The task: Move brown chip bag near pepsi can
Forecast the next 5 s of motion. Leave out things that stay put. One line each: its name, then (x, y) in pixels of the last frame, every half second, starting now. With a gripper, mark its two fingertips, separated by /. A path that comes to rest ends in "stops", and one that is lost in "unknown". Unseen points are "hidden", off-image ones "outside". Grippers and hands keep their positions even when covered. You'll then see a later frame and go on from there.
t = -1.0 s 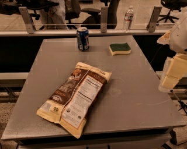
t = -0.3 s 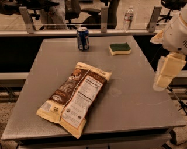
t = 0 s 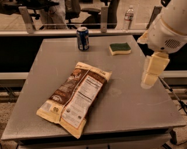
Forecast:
brown chip bag: (75, 99) (75, 99) (75, 99) (75, 99) (75, 99) (75, 99) (75, 99) (75, 94) (77, 88) (79, 72) (84, 65)
robot gripper: (146, 87)/(138, 42) (132, 86)/(122, 44) (120, 86)/(107, 47) (110, 87)/(94, 50) (102, 90)/(82, 54) (100, 91)/(80, 60) (99, 93)/(78, 65) (95, 85)/(82, 69) (94, 76)/(87, 68) (96, 63)/(91, 57) (99, 56)/(95, 51)

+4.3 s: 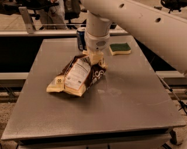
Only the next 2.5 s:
brown chip bag: (78, 75) (82, 67) (87, 60) (90, 54) (90, 54) (92, 56)
robot gripper: (95, 65)/(89, 59) (98, 58)/(93, 53) (101, 52)/(98, 47) (104, 48)/(101, 43) (105, 48)/(102, 43) (104, 53)/(102, 43)

